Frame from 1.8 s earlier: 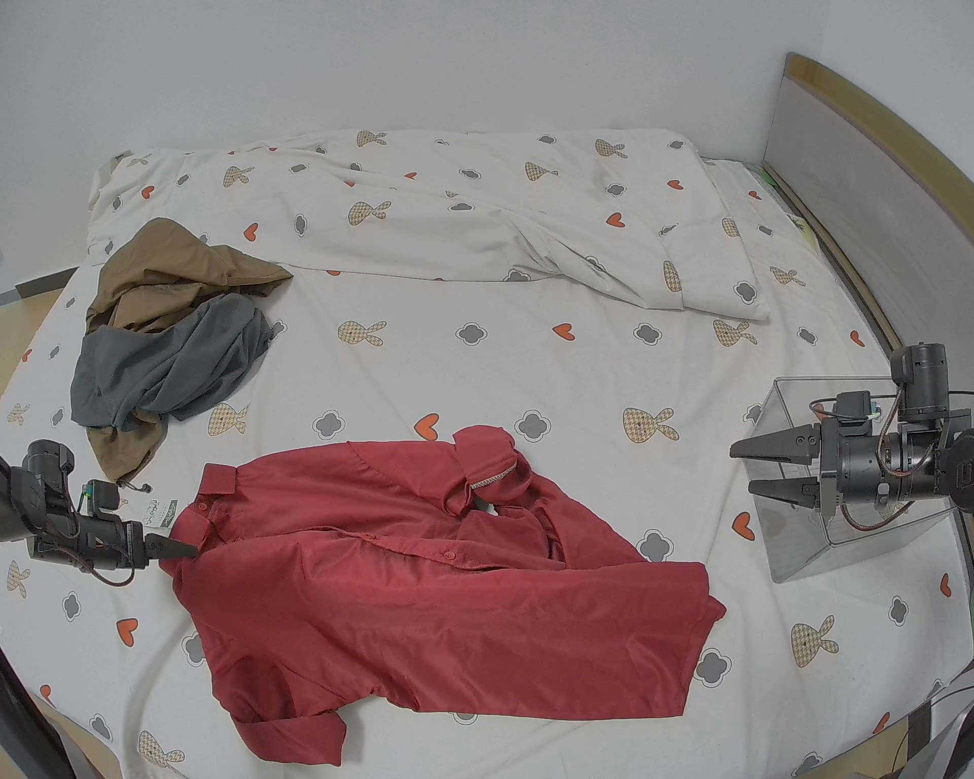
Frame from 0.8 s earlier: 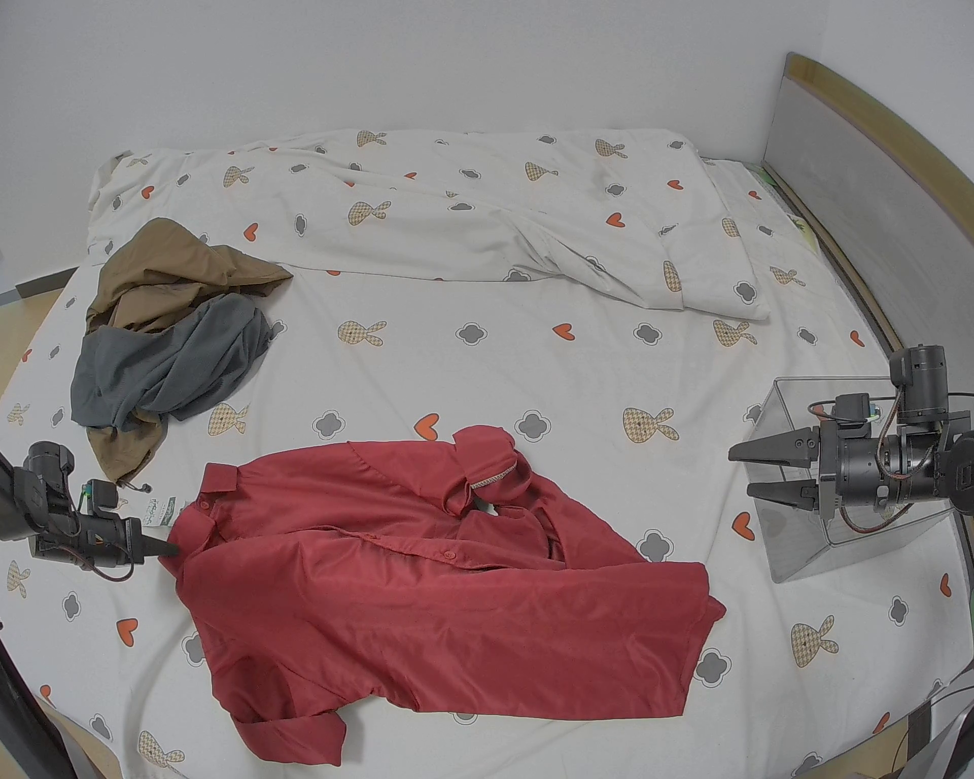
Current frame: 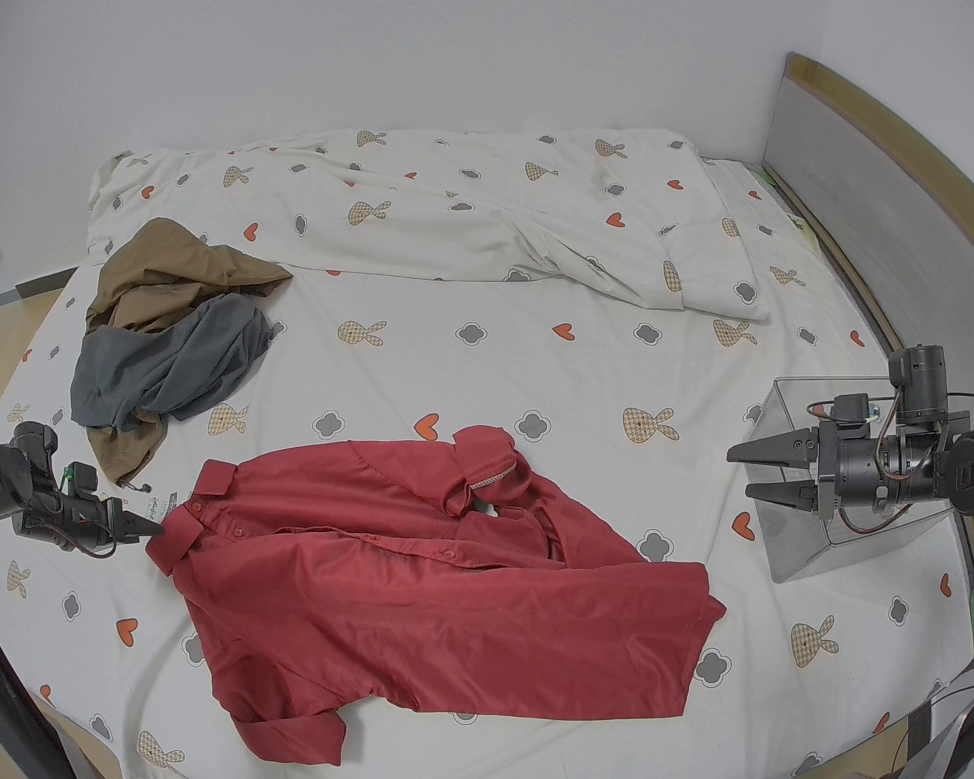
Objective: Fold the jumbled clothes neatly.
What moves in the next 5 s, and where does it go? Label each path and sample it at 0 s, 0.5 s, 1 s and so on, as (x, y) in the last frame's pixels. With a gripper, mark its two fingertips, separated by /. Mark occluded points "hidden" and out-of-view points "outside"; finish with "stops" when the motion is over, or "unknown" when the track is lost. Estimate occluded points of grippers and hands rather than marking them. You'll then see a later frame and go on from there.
red button-up shirt: (422, 589) (422, 589) (422, 575) (423, 561) (423, 552) (423, 554) (423, 555) (419, 560) (417, 573) stops
robot's left gripper: (143, 533)/(166, 526) (123, 531)/(160, 494) (152, 544)/(197, 513) (169, 566)/(227, 557) (238, 620)/(301, 676) (272, 669)/(326, 736) (303, 686)/(322, 709) (290, 730)/(293, 733) (288, 772)/(290, 775) (274, 730)/outside (254, 656)/(301, 706)
robot's right gripper: (731, 450)/(749, 488) (731, 451)/(748, 489) (696, 488)/(719, 518) (681, 504)/(712, 530) (678, 508)/(710, 534) (675, 513)/(708, 539) (673, 516)/(706, 540) (672, 517)/(705, 541) (670, 518)/(703, 543) (671, 521)/(705, 546) (673, 596)/(710, 594)

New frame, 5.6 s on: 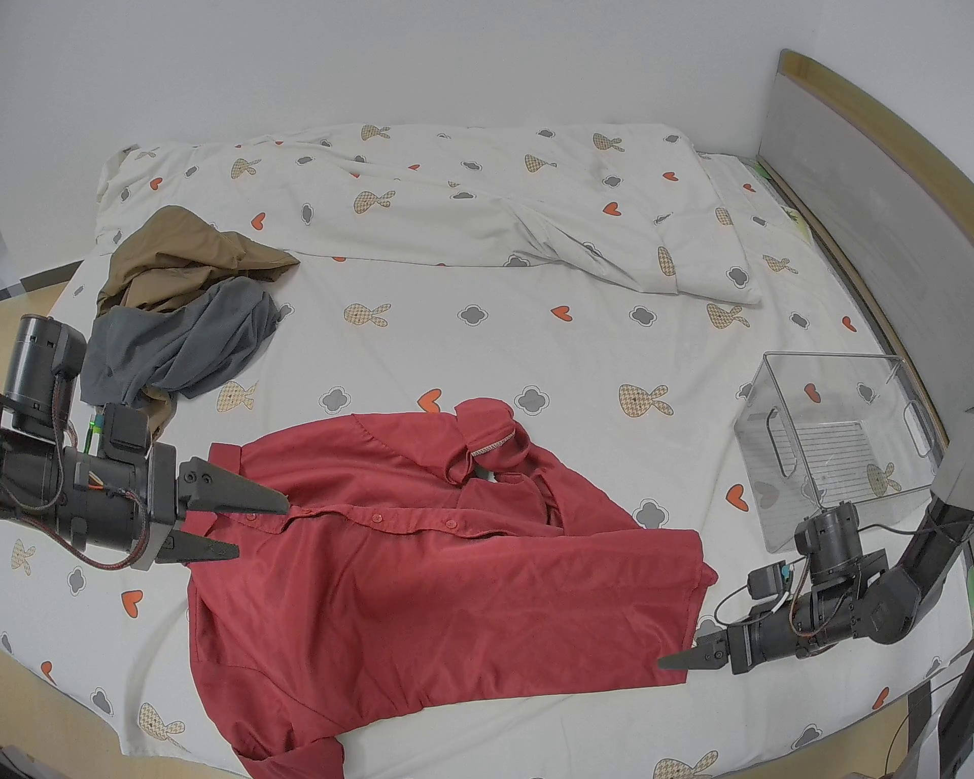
robot's left gripper: (241, 544)/(286, 499) (252, 550)/(300, 507) (254, 558)/(302, 521) stops
robot's right gripper: (659, 656)/(698, 638) (643, 691)/(688, 664) (640, 679)/(686, 652) (642, 675)/(690, 648) (647, 667)/(695, 639) (638, 673)/(686, 645) (645, 670)/(665, 660) (675, 675)/(678, 674) (703, 698)/(705, 697) (705, 700)/(708, 699) (687, 708)/(732, 685)

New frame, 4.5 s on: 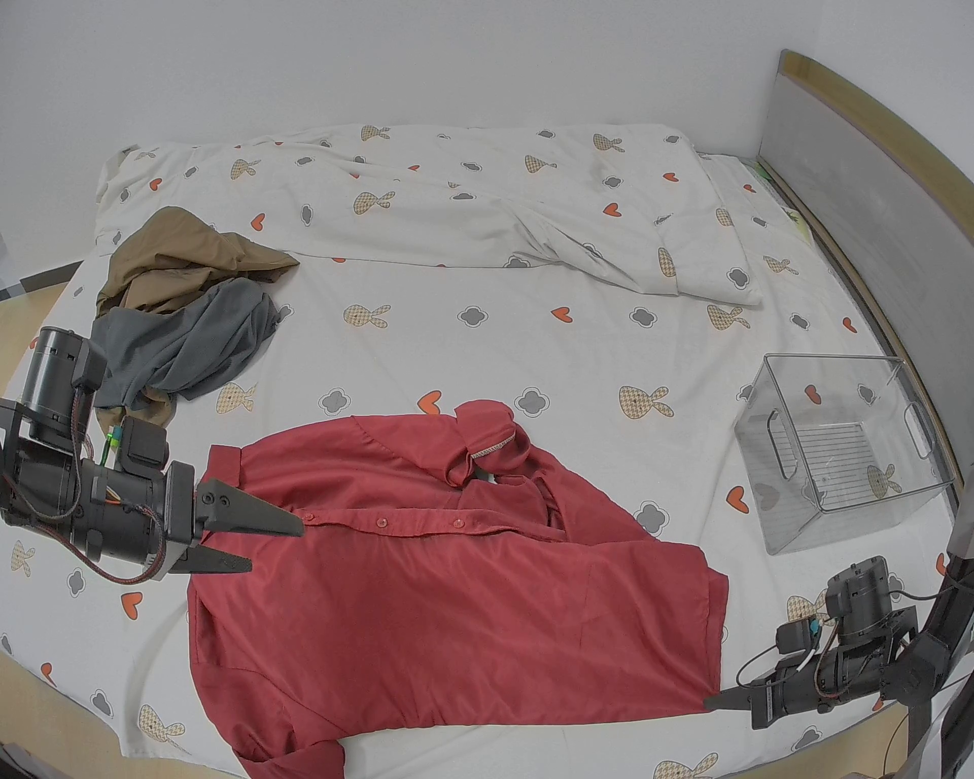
red button-up shirt: (428, 587) (428, 587) (428, 587) (428, 587) (428, 587) (429, 587) (433, 583) (443, 571) stops
robot's right gripper: (705, 700)/(708, 699) (687, 708)/(732, 685) (694, 546)/(739, 533) (615, 441)/(677, 438) (565, 481)/(629, 472) (555, 504)/(610, 494) (624, 447)/(628, 447) (661, 418)/(664, 418) (644, 432)/(678, 432) (647, 419)/(692, 439) (630, 438)/(667, 470)

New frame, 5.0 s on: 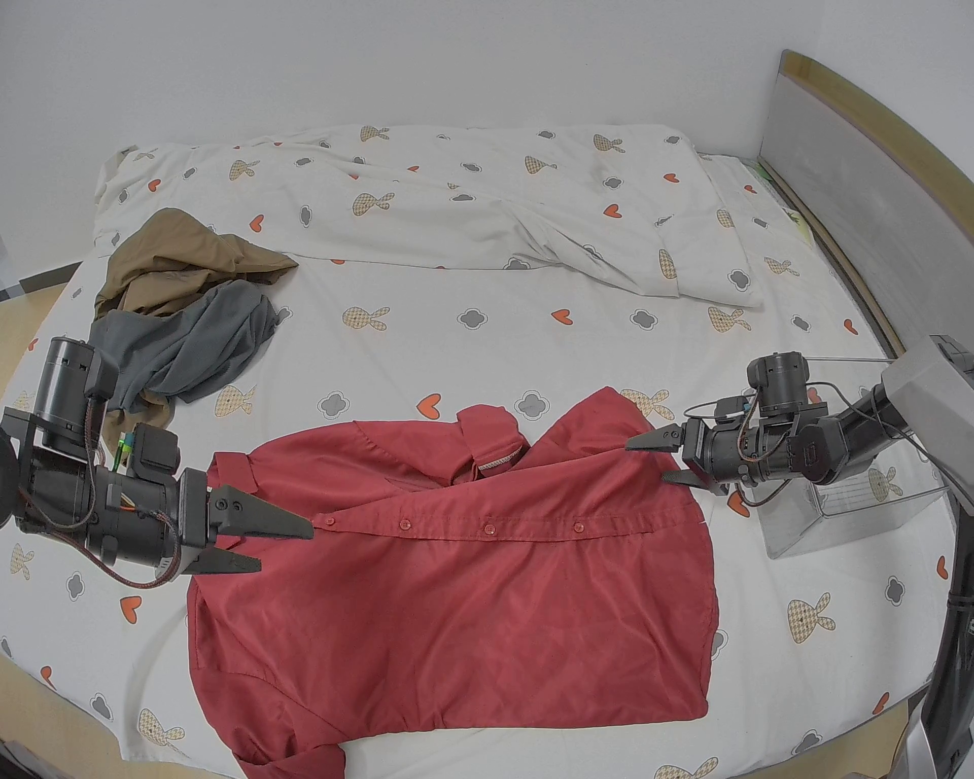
robot's left gripper: (263, 558)/(312, 524) (268, 522)/(326, 496) (323, 455)/(389, 444) (391, 426)/(460, 431) (415, 446)/(479, 464) (416, 443)/(481, 470) (432, 444)/(437, 446) (395, 391)/(398, 392) (391, 407)/(394, 408) (397, 400)/(469, 419) (423, 404)/(474, 418)
robot's right gripper: (630, 438)/(667, 470) (639, 453)/(675, 485) (690, 432)/(723, 470) (727, 443)/(752, 478) (753, 457)/(772, 490) (757, 454)/(776, 488) (764, 453)/(781, 487) stops

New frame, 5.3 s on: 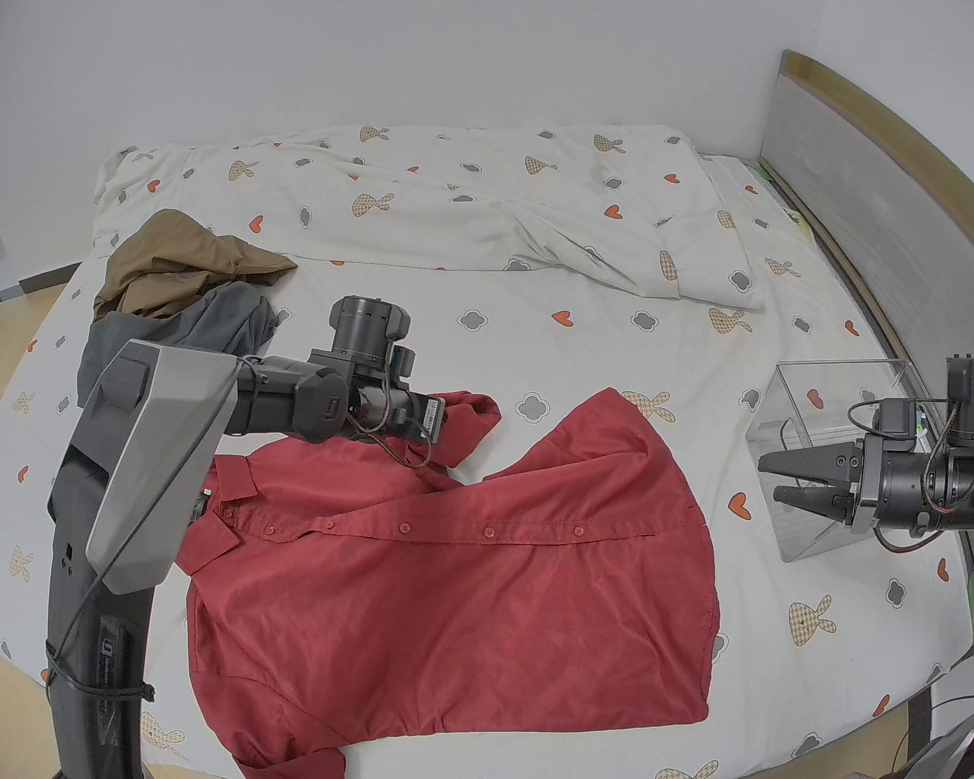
robot's left gripper: (426, 411)/(431, 412) (373, 349)/(377, 350) (333, 348)/(337, 348) (297, 366)/(344, 365) (321, 365)/(375, 368) (270, 455)/(303, 466) (276, 431)/(307, 443) (292, 440)/(323, 452) (307, 453)/(310, 455) (276, 431)/(278, 432) (264, 432)/(275, 434)

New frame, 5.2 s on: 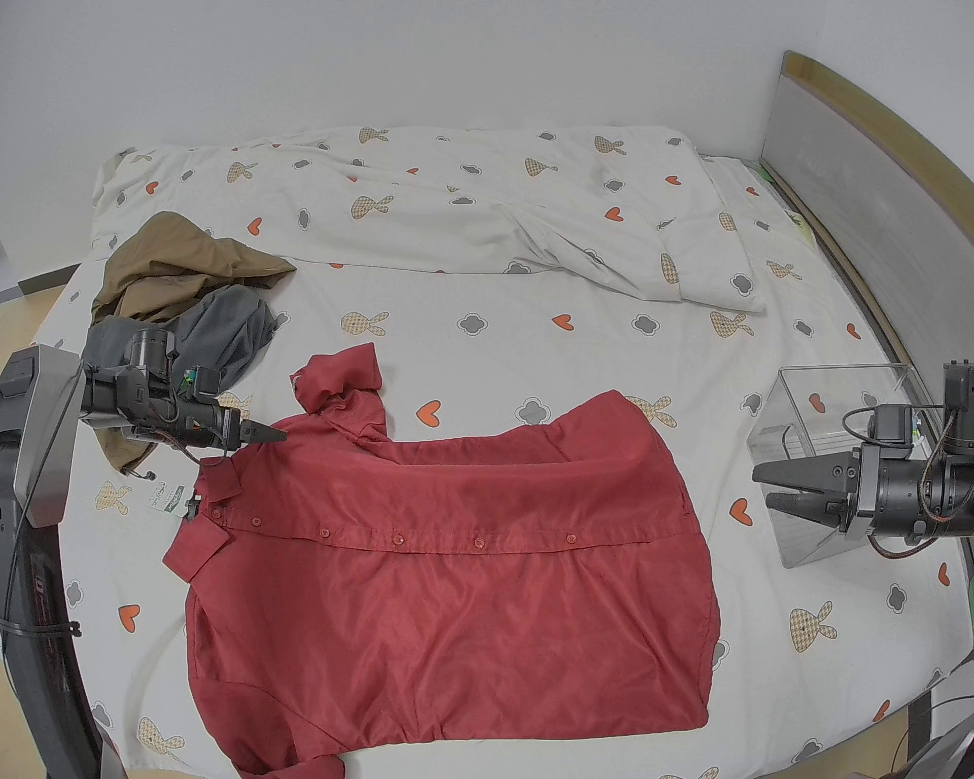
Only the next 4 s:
robot's left gripper: (253, 427)/(287, 433) (246, 424)/(281, 428) (262, 429)/(265, 430) (248, 416)/(249, 416) (249, 421)/(260, 421) (241, 429)/(277, 430) (249, 443)/(252, 443) (247, 434)/(248, 434) (238, 445)/(268, 446)

